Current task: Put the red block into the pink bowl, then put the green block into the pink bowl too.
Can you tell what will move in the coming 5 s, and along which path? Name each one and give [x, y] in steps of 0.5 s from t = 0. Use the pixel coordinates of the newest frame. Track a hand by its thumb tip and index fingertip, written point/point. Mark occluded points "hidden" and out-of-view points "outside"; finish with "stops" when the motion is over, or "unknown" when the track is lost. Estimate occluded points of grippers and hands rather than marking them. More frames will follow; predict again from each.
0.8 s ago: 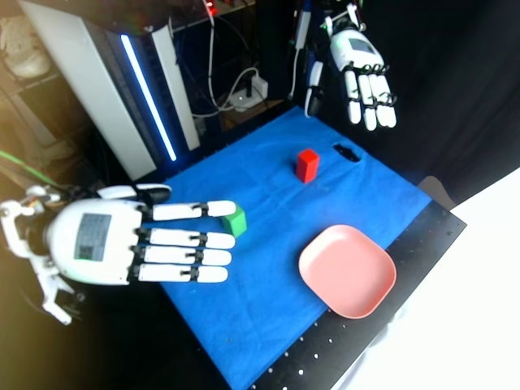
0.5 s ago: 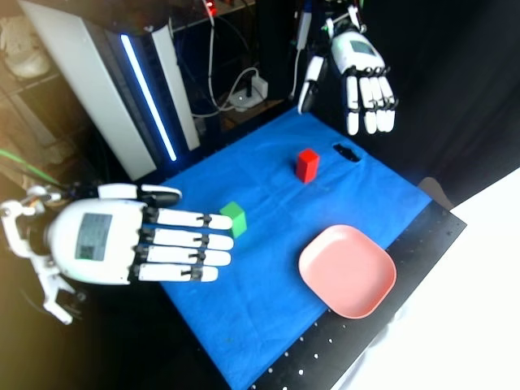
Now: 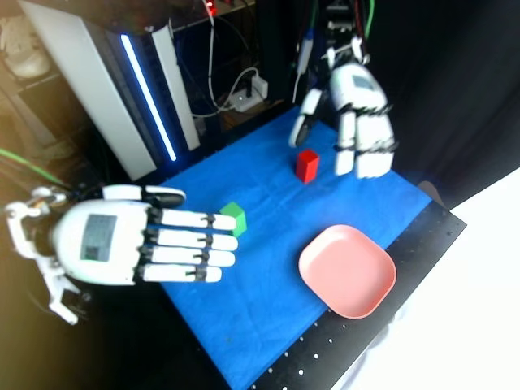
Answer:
red block: [307, 166] [308, 167] [308, 167] [308, 167] [309, 169] [310, 171] [323, 170] [346, 199] [337, 247] [354, 275] [354, 275]
left robot hand: [184, 197]/[235, 223] [182, 198]/[233, 224] [182, 199]/[233, 225] [182, 198]/[233, 225] [182, 202]/[232, 225] [181, 201]/[232, 226] [184, 204]/[233, 225] stops
right robot hand: [294, 145]/[341, 173] [291, 161]/[327, 197] [293, 150]/[334, 186] [298, 149]/[324, 181] [303, 158]/[318, 186] [303, 160]/[313, 181] [314, 155]/[327, 179] [333, 188]/[351, 214] [328, 224]/[361, 264] [321, 204]/[358, 246] [322, 149]/[360, 175]

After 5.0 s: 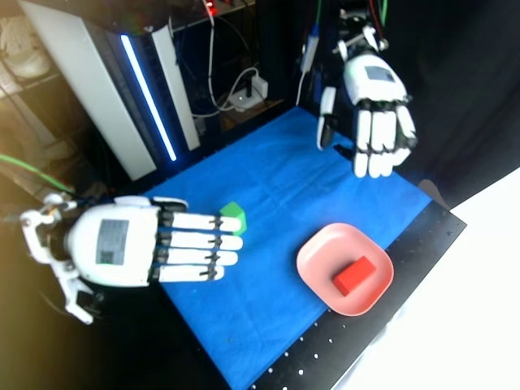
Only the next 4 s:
green block: [233, 219] hidden hidden hidden hidden hidden hidden [351, 257] [351, 257]
left robot hand: [187, 206]/[240, 224] [210, 210]/[262, 210] [218, 212]/[264, 208] [224, 215]/[264, 211] [243, 220]/[286, 215] [265, 211]/[319, 211] [285, 199]/[354, 203] [306, 187]/[388, 196] [243, 174]/[315, 187]
right robot hand: [322, 149]/[360, 175] [309, 122]/[353, 145] [311, 119]/[359, 138] [312, 118]/[361, 135] [310, 119]/[358, 136] [311, 121]/[358, 138] [312, 122]/[359, 139] [313, 123]/[360, 140] [309, 113]/[358, 124]

